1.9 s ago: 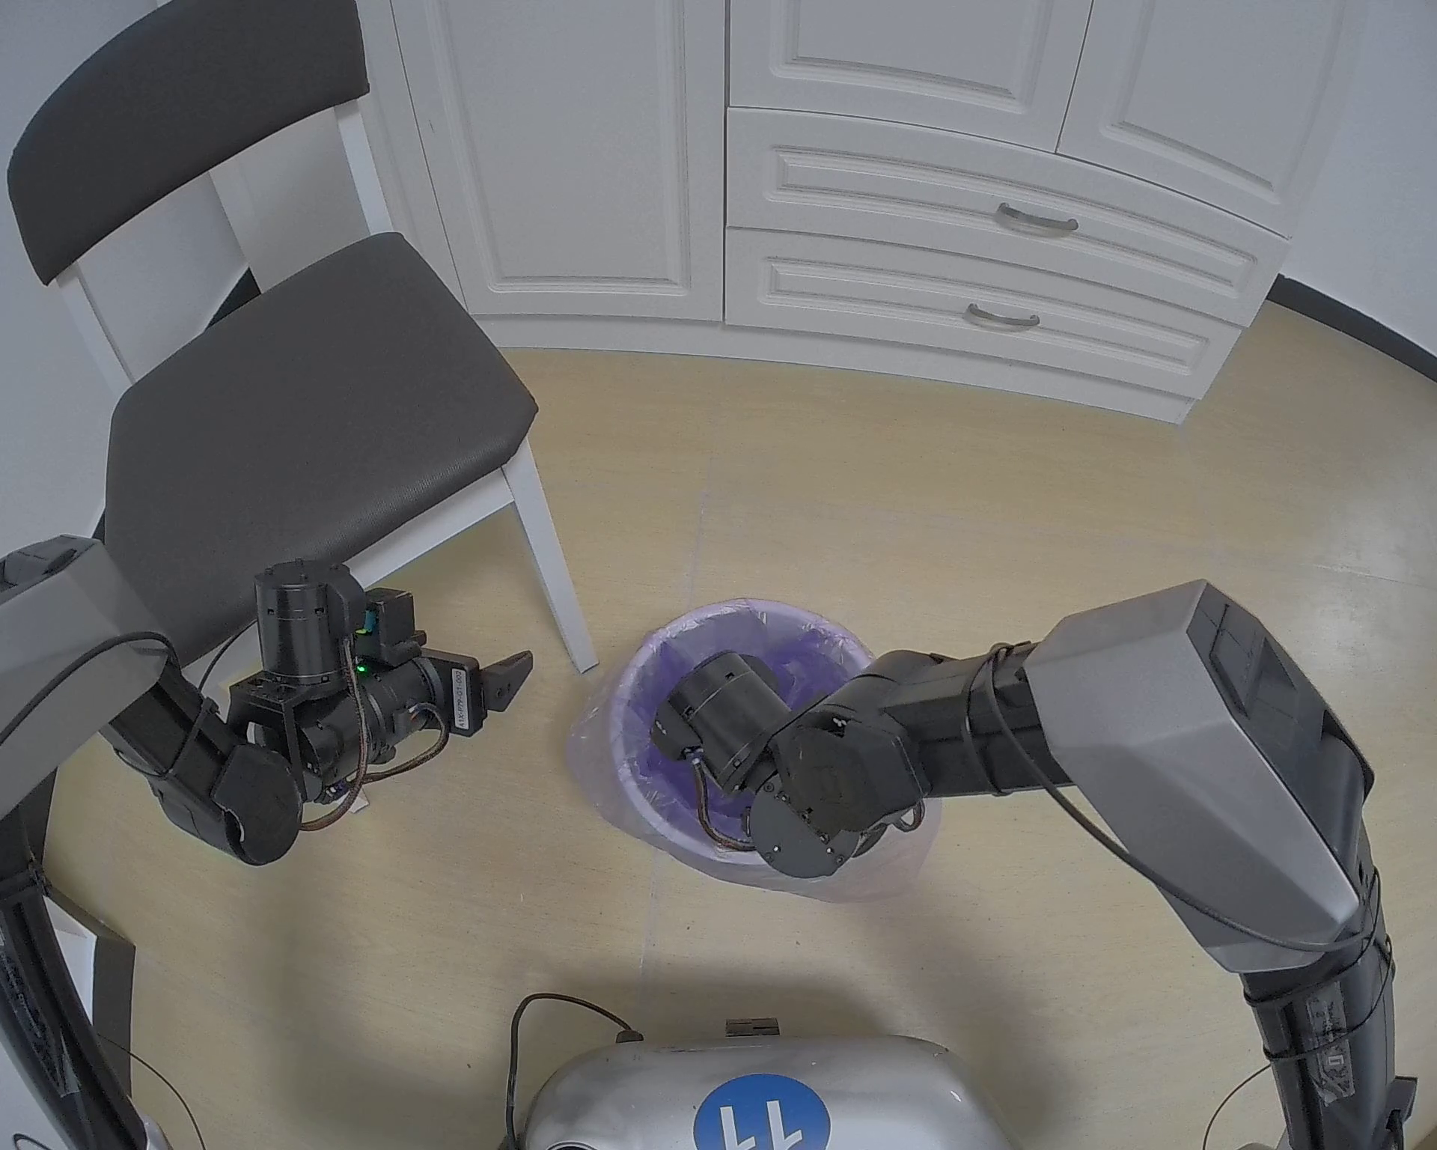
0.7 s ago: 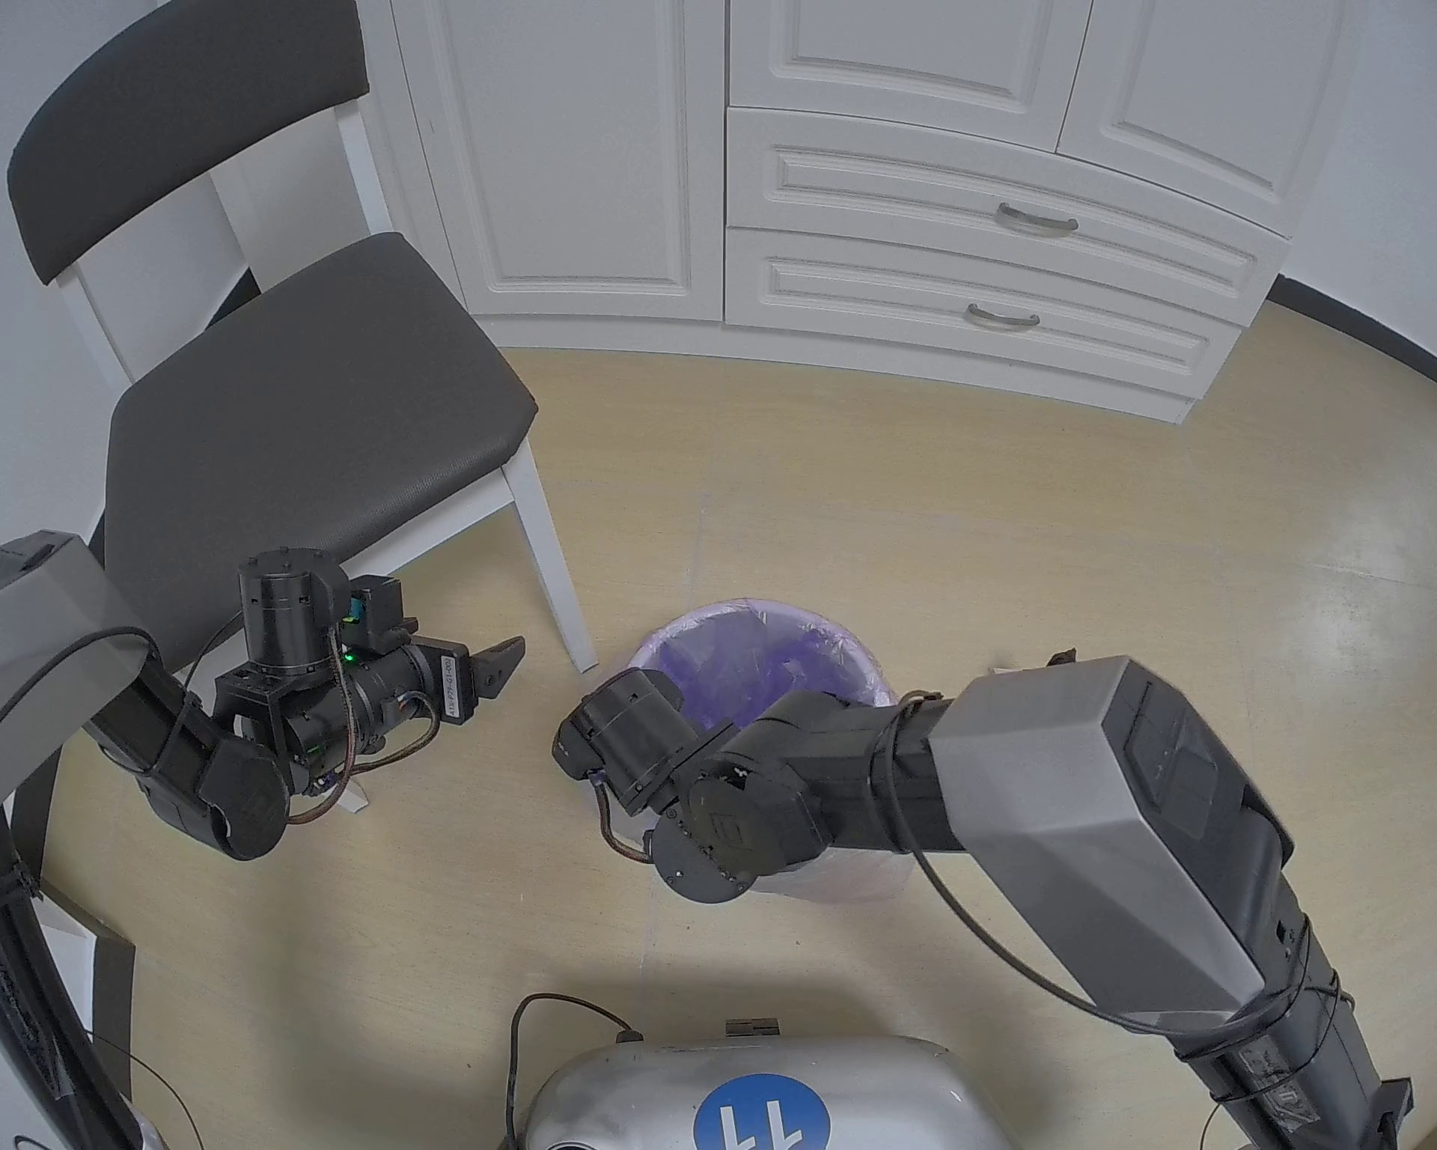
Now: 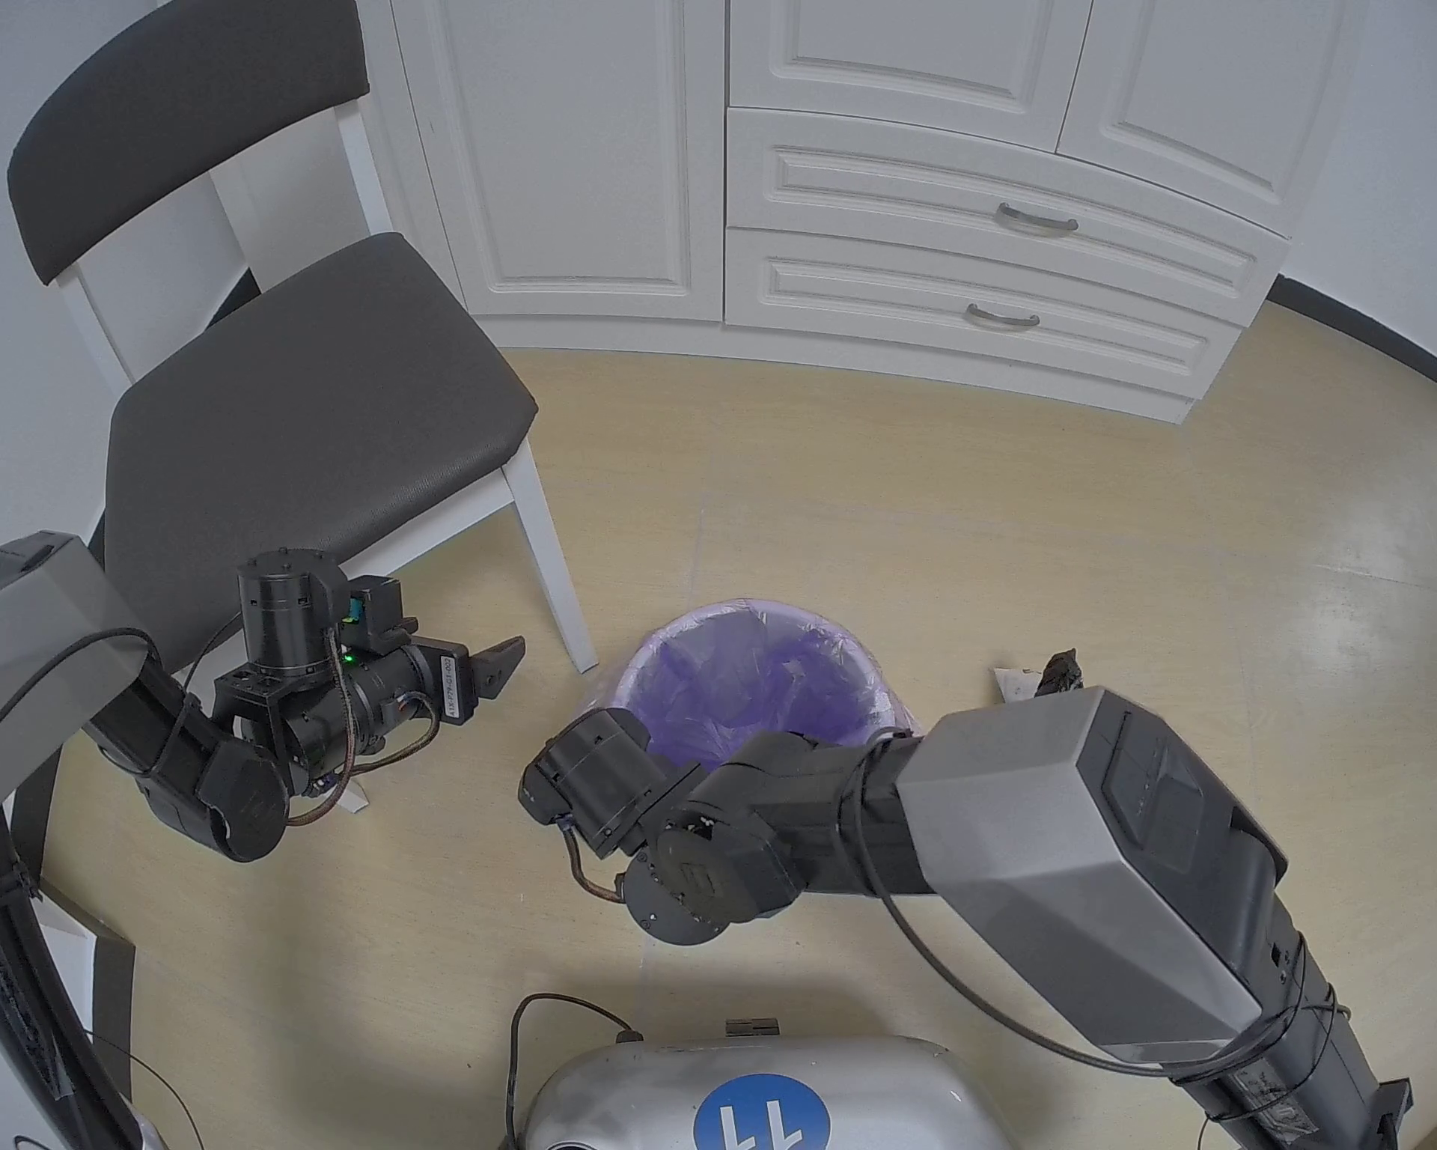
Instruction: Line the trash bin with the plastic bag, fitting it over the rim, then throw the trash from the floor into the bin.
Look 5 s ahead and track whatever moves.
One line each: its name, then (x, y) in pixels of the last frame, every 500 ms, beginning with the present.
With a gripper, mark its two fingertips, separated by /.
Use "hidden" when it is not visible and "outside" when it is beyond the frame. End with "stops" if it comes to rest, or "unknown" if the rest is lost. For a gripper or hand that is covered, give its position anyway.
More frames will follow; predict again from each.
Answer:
robot's left gripper: (413, 628)/(515, 645) (412, 626)/(514, 643) (411, 626)/(513, 642) (413, 630)/(515, 647) (429, 655)/(529, 674) (482, 694)/(576, 716) (525, 711)/(608, 733) (537, 733)/(617, 751) (510, 753)/(596, 767) (487, 740)/(580, 758) (512, 715)/(614, 740)
robot's right gripper: (707, 847)/(790, 760) (705, 870)/(784, 781) (722, 869)/(798, 787) (711, 872)/(787, 793) (739, 912)/(826, 821) (820, 809)/(948, 755) (945, 715)/(1064, 700) (959, 713)/(1069, 701) (915, 756)/(1014, 742) (846, 795)/(934, 797) (865, 824)/(956, 815)

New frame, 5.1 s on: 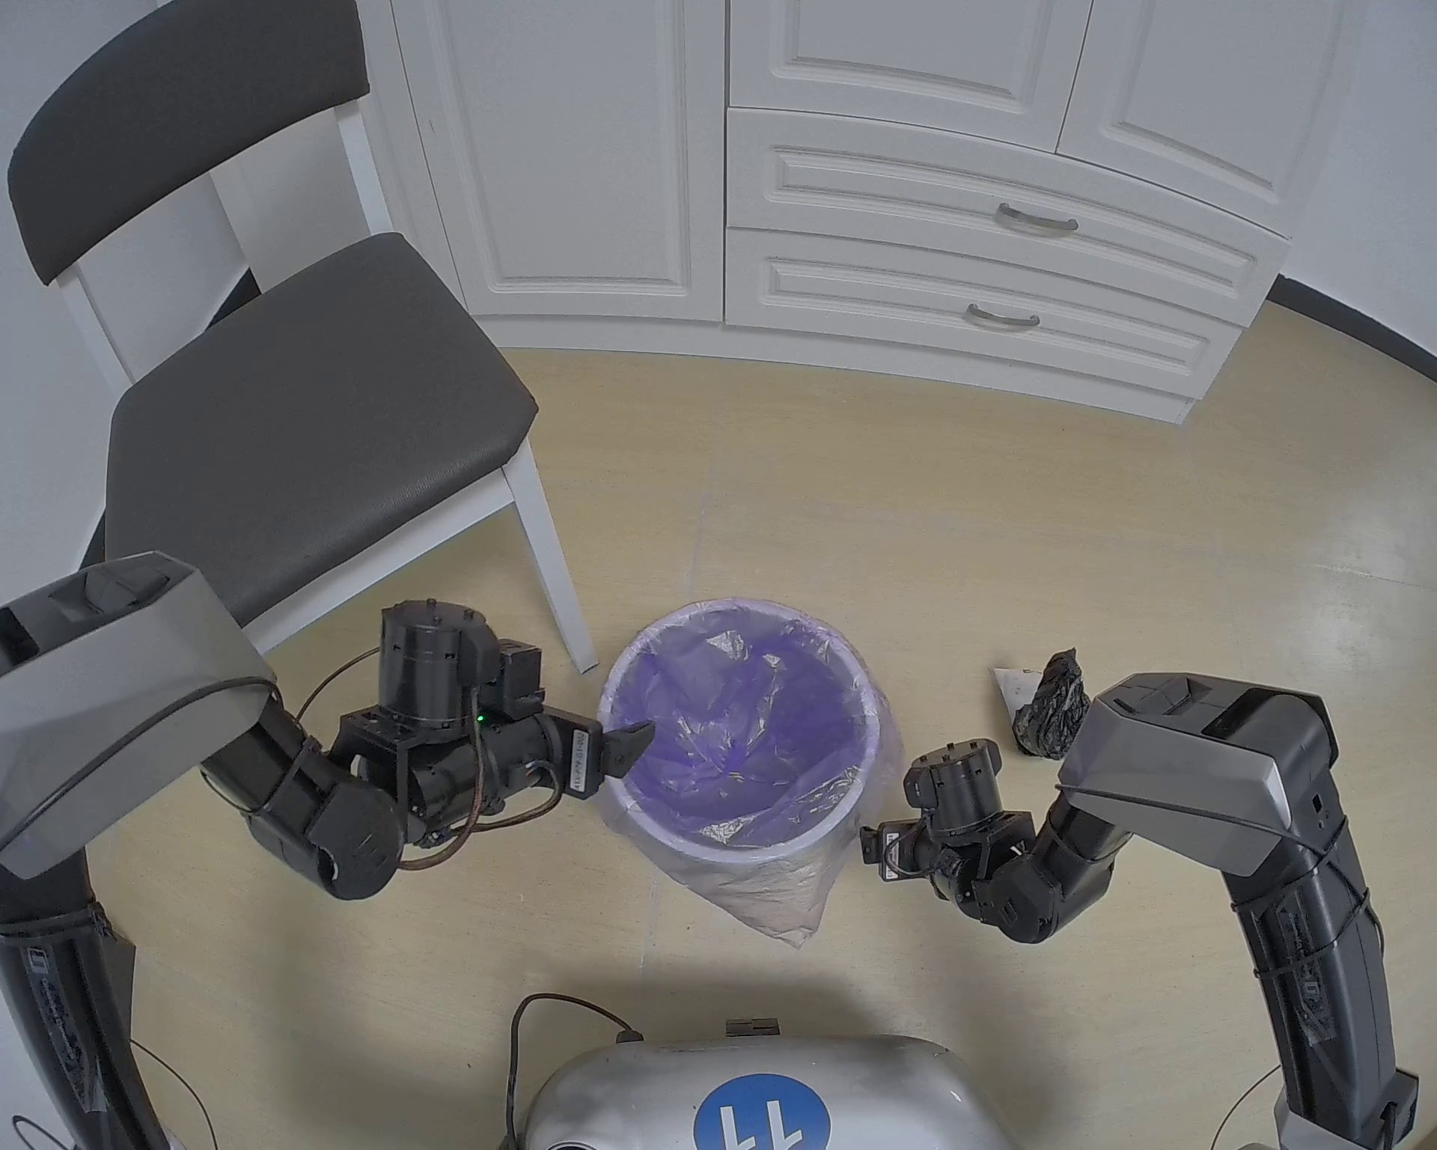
robot's left gripper: (540, 699)/(644, 729) (632, 659)/(732, 707) (682, 736)/(769, 791) (692, 743)/(783, 799) (662, 690)/(766, 735) (611, 700)/(736, 745) (474, 685)/(626, 731) (299, 627)/(455, 662) (200, 566)/(353, 592) (191, 581)/(341, 610) (166, 572)/(310, 592)
robot's right gripper: (870, 829)/(962, 819) (903, 828)/(997, 805) (934, 755)/(1034, 730) (948, 730)/(1049, 707) (969, 694)/(1075, 665) (999, 711)/(1114, 657) (1144, 668)/(1264, 623) (1199, 692)/(1327, 638) (1222, 674)/(1346, 623) (1292, 565)/(1402, 518) (1192, 504)/(1287, 516)

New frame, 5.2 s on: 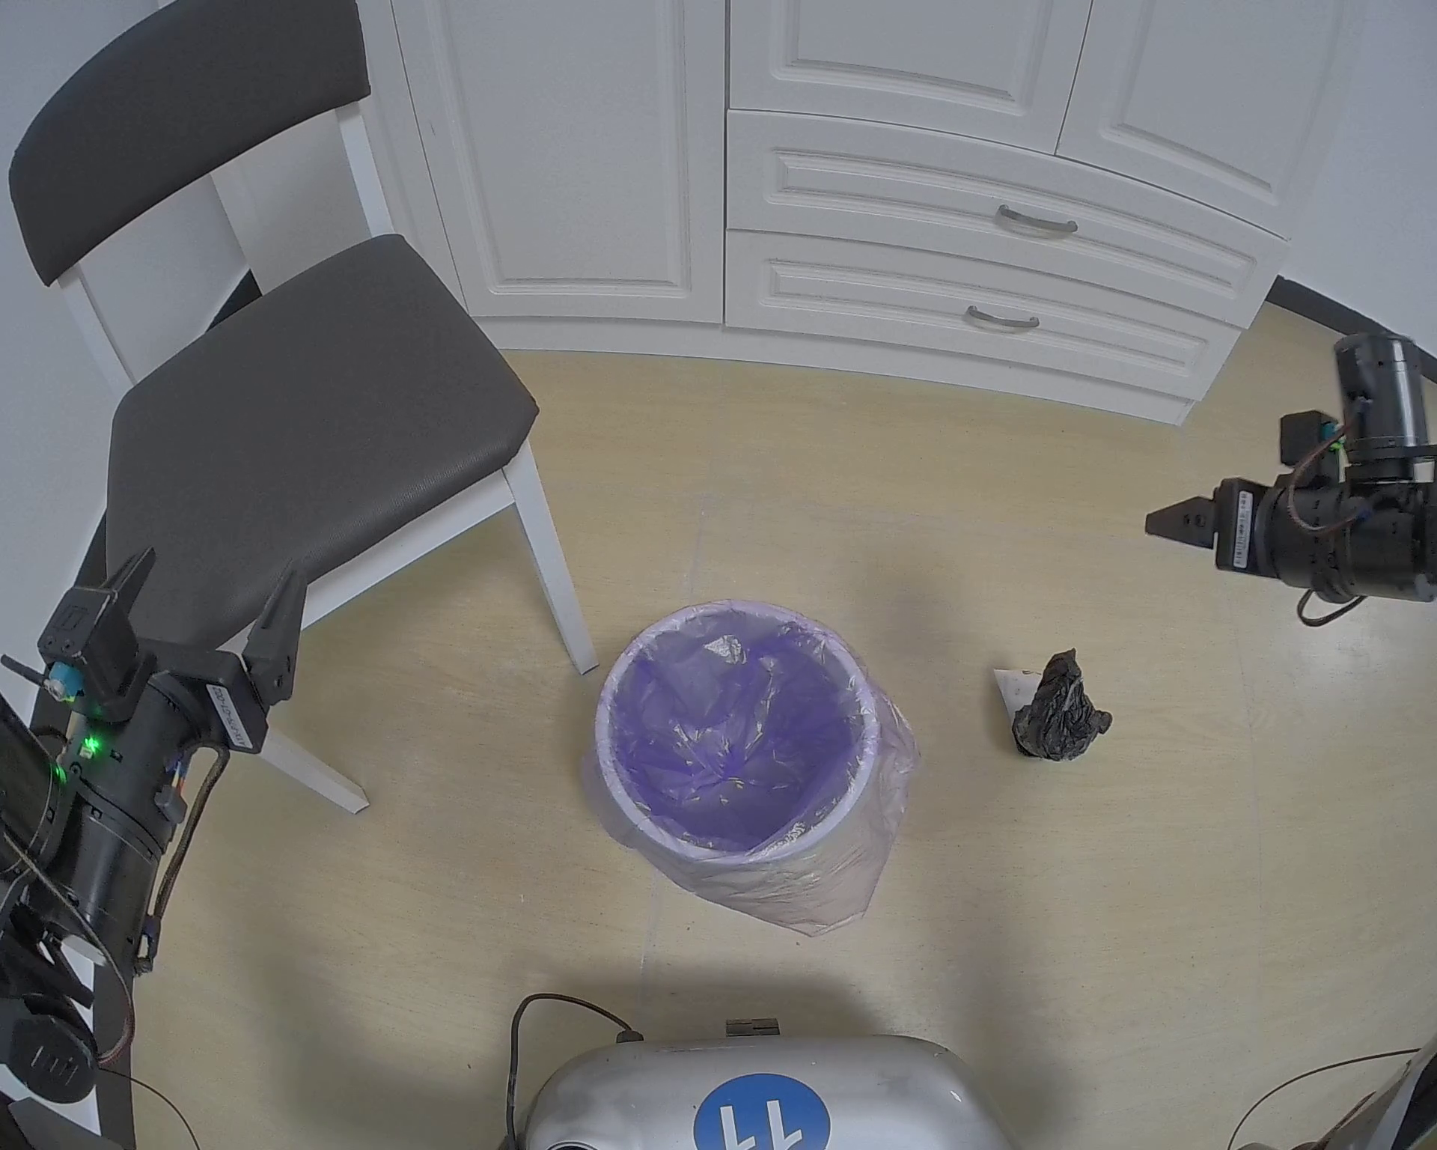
crumpled black and white trash: (1051, 707) (1051, 707) (1051, 707) (1052, 709) (1057, 712) (1061, 716) (1054, 677) (1019, 643) (880, 696) (771, 768) (729, 784)
robot's left gripper: (150, 559)/(292, 571) (123, 531)/(261, 535) (122, 534)/(262, 543) (123, 536)/(263, 546) (125, 539)/(266, 550) (126, 540)/(266, 552) (120, 535)/(261, 545) (99, 492)/(232, 472) (112, 465)/(226, 449) (44, 341)/(108, 266) outside
robot's right gripper: (1153, 527)/(1245, 545) (1103, 605)/(1183, 621) (1064, 665)/(1137, 684) (1038, 672)/(1102, 699) (1030, 689)/(1088, 717) (1057, 713)/(1063, 715) (1093, 634)/(1099, 634) (1022, 607)/(1031, 605) (854, 679)/(865, 674) (781, 745)/(792, 741) (719, 768)/(730, 766)

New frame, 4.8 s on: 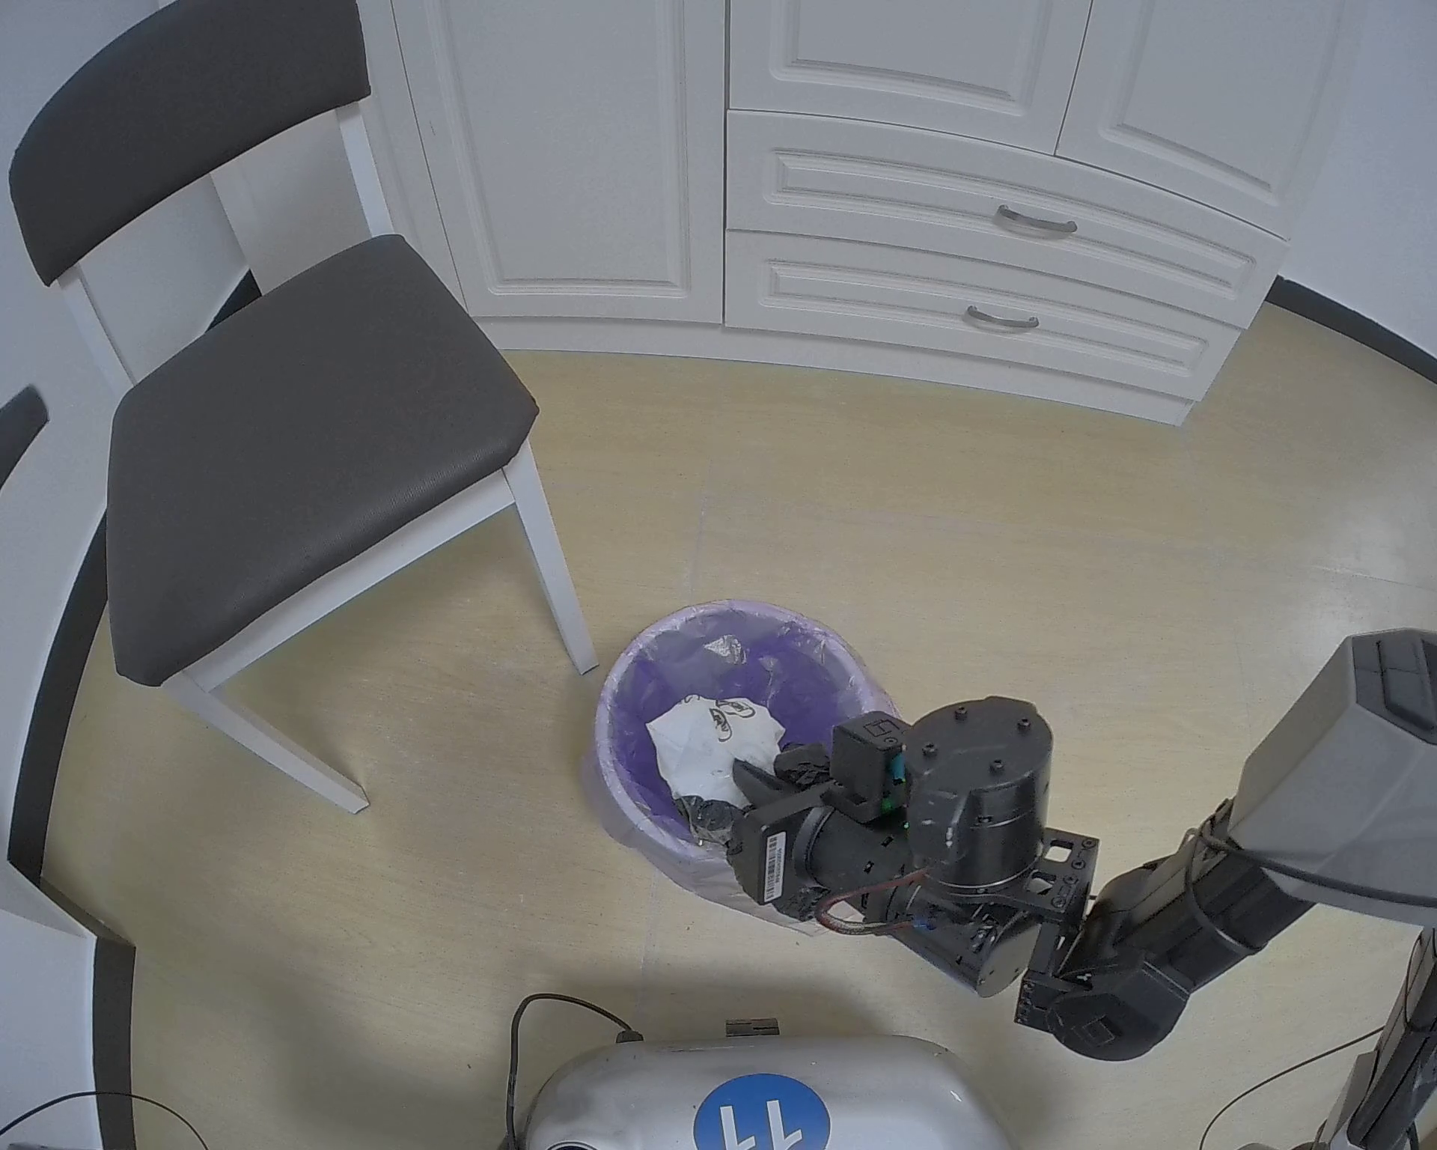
crumpled black and white trash: (739, 791) (714, 774) (741, 785) (768, 757) (779, 739) (804, 730) (734, 759) (734, 775) stops
robot's left gripper: (20, 424)/(34, 401) outside/(25, 391) (3, 437)/(65, 410) (8, 441)/(74, 416) (9, 444)/(75, 421) (9, 444)/(75, 421) (12, 450)/(82, 437) stops
robot's right gripper: (742, 766)/(753, 763) (710, 763)/(720, 761) (738, 750)/(747, 751) (775, 735)/(785, 737) (787, 715)/(796, 719) (822, 704)/(830, 708) (752, 730)/(760, 735) (749, 768)/(757, 772) (755, 724)/(763, 729) (748, 723)/(773, 738) (716, 692)/(809, 750)

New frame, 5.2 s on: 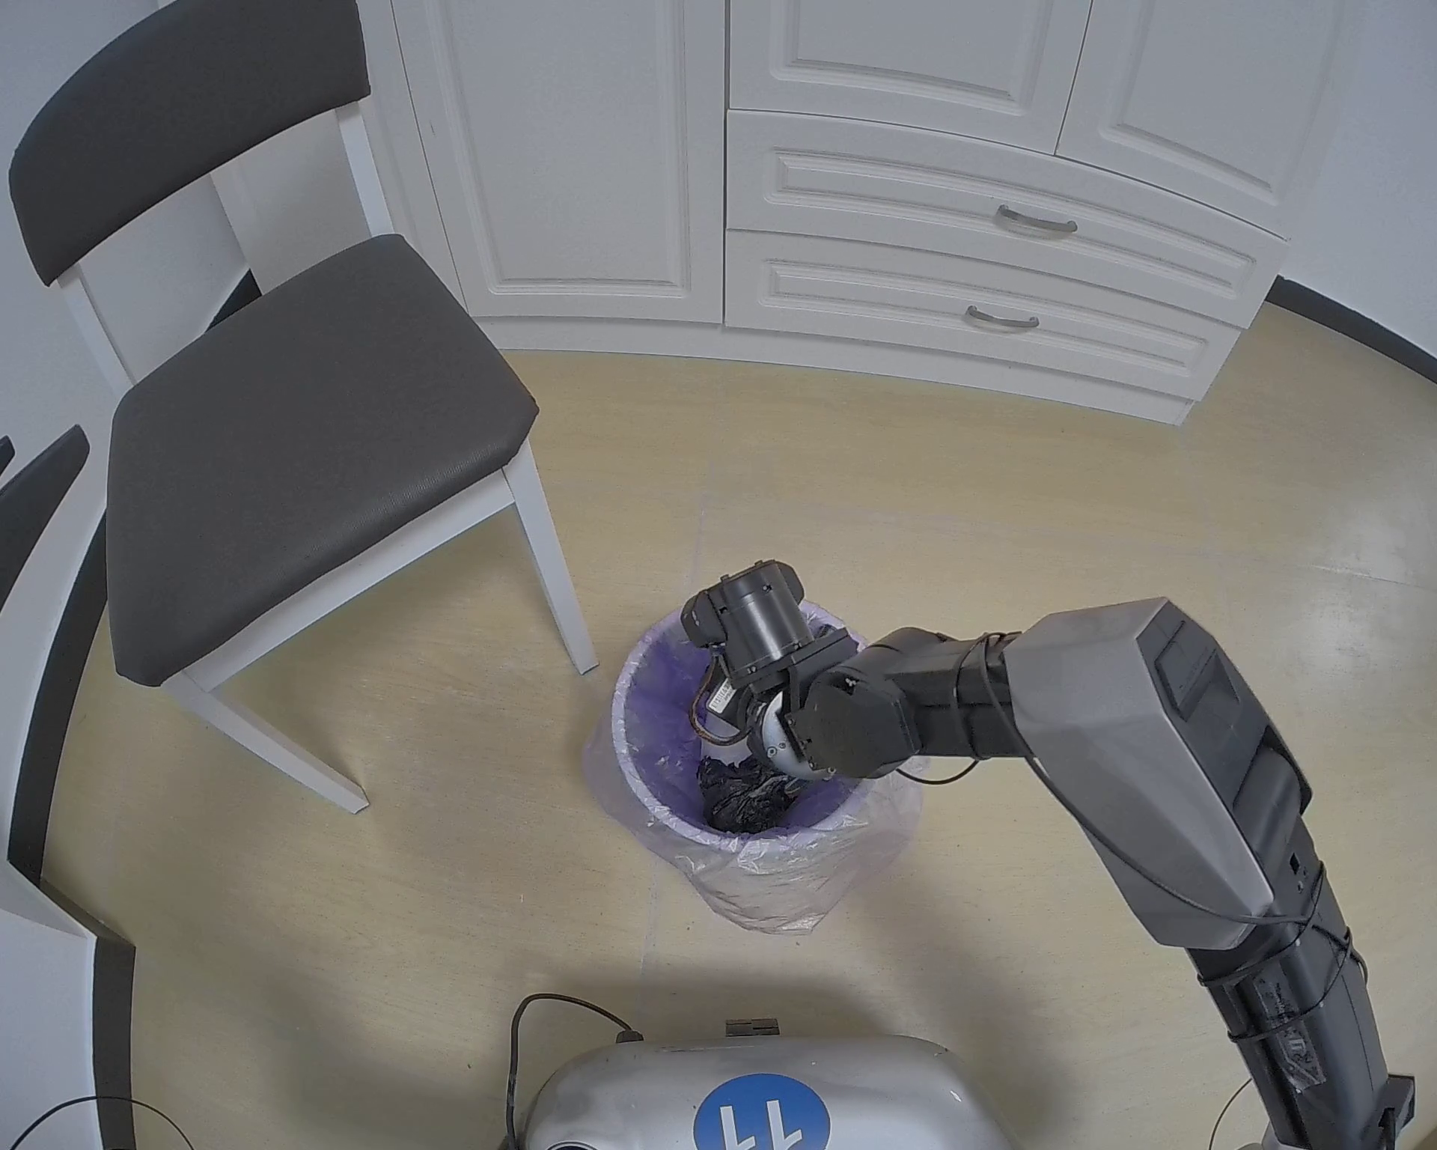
robot's left gripper: (9, 451)/(79, 439) (32, 470)/(109, 467) (50, 485)/(133, 491) (57, 514)/(146, 534) outside/(23, 617) outside outside outside outside outside outside/(8, 875)
robot's right gripper: (726, 679)/(820, 737) (785, 683)/(902, 719) (798, 704)/(921, 704) (892, 623)/(1015, 590) (1216, 651)/(1320, 640) (1425, 635)/outside outside outside outside outside outside

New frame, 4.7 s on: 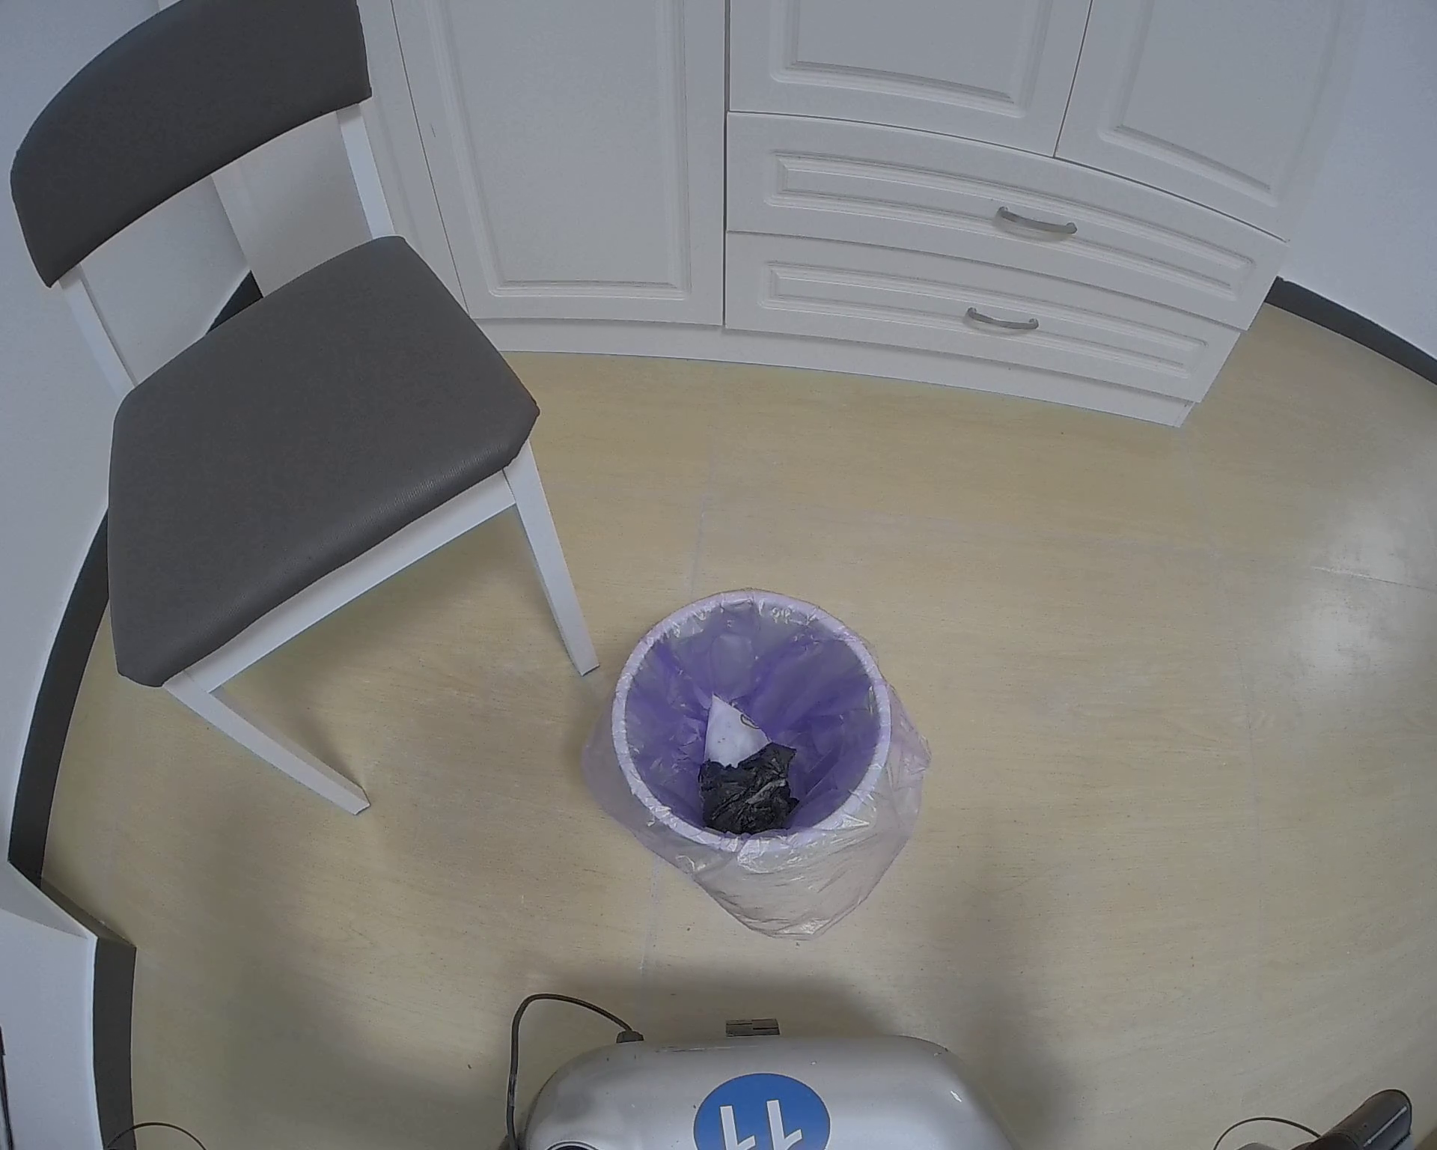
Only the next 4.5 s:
robot's left gripper: outside outside/(36, 906) (4, 920)/(101, 960) (26, 944)/(127, 984) (55, 958)/(158, 1009) stops
robot's right gripper: outside outside outside outside outside (1418, 900)/outside (1374, 941)/outside (1322, 1000)/(1410, 914) (1344, 972)/(1421, 923) (1341, 975)/(1416, 926)

